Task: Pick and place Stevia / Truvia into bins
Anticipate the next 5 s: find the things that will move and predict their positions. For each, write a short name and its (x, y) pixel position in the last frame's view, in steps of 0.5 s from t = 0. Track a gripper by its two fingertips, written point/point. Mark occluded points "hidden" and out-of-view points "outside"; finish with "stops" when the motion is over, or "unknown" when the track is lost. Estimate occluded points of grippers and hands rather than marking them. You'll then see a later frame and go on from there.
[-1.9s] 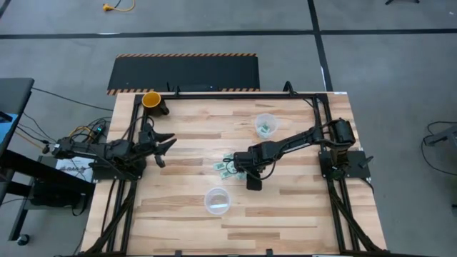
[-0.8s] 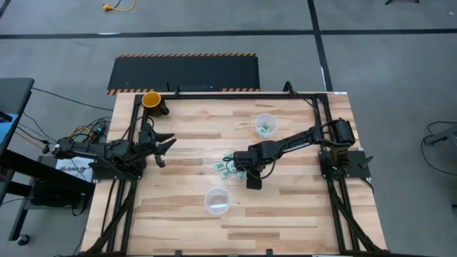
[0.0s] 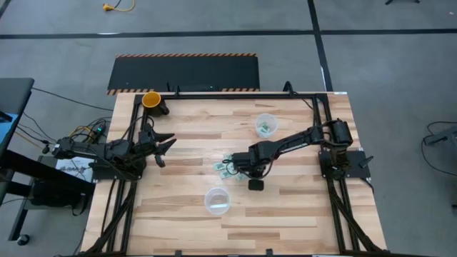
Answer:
robot's right gripper: (253, 175)/(253, 174) (256, 170)/(256, 169) (255, 159)/(255, 159) (261, 137)/(261, 136) (264, 116)/(264, 114) (262, 117)/(262, 115) (263, 119)/(263, 115) (258, 119)/(258, 116) (250, 131)/(250, 128) (247, 137)/(246, 133) (245, 148)/(245, 143)

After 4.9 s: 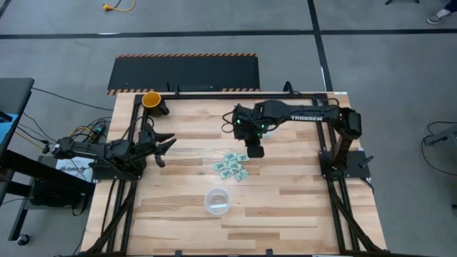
robot's right gripper: (246, 146)/(245, 142) (244, 150)/(244, 146) (241, 150)/(241, 146) (245, 155)/(245, 151) (243, 158)/(243, 154) (242, 158)/(242, 154) (245, 166)/(245, 162) (245, 160)/(245, 159) (253, 156)/(253, 156) (256, 131)/(256, 131) (263, 121)/(263, 121)

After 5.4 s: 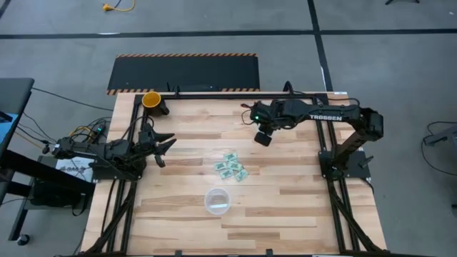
robot's left gripper: (175, 135)/(176, 139) (175, 135)/(176, 139) (174, 134)/(176, 139) (175, 134)/(176, 139) (173, 133)/(175, 136) (172, 131)/(173, 134) (168, 127)/(168, 129) (168, 126)/(168, 128) (168, 126)/(168, 128) (168, 126)/(168, 128) (169, 132)/(168, 135)
robot's right gripper: (262, 126)/(264, 122) (258, 135)/(260, 131) (260, 145)/(262, 141) (279, 141)/(281, 136) (289, 164)/(286, 158) (294, 145)/(292, 139) (294, 145)/(293, 140) (295, 152)/(293, 148) (290, 164)/(289, 160) (292, 173)/(290, 169) (294, 178)/(291, 174)

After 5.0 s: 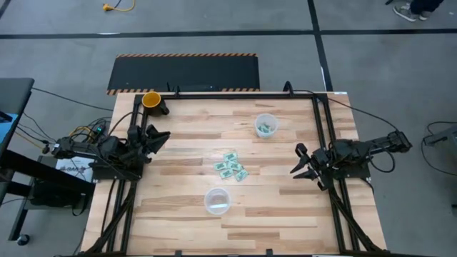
robot's left gripper: (169, 132)/(168, 135) (158, 118)/(156, 121) (190, 137)/(191, 141) (202, 128)/(205, 133) (207, 142)/(209, 150) (207, 151)/(208, 159) (212, 152)/(211, 160) (216, 156)/(213, 164) (221, 153)/(218, 161) (221, 158)/(218, 166) (221, 164)/(218, 171)

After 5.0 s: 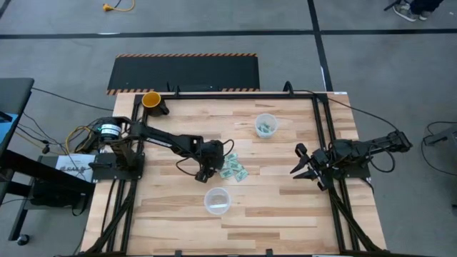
green sweetener packet: (220, 166) (220, 166) (220, 166) hidden (210, 170) (214, 182) (215, 195) (219, 200) (221, 203) stops
robot's left gripper: (221, 164)/(218, 171) (220, 166)/(216, 173) (213, 169)/(212, 170) (207, 150)/(207, 150) (208, 172)/(208, 172) (214, 180)/(214, 180) (211, 199)/(211, 199) (219, 199)/(218, 201) (222, 188)/(220, 193) (233, 136)/(233, 141) (239, 150)/(237, 155)

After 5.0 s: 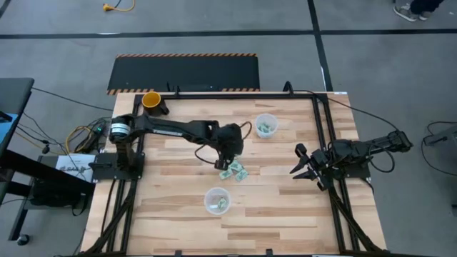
robot's left gripper: (239, 150)/(237, 155) (236, 164)/(234, 168) (236, 166)/(234, 170) (236, 164)/(234, 168) (236, 164)/(234, 168) (236, 164)/(234, 168) (236, 163)/(234, 167) (234, 164)/(232, 168) stops

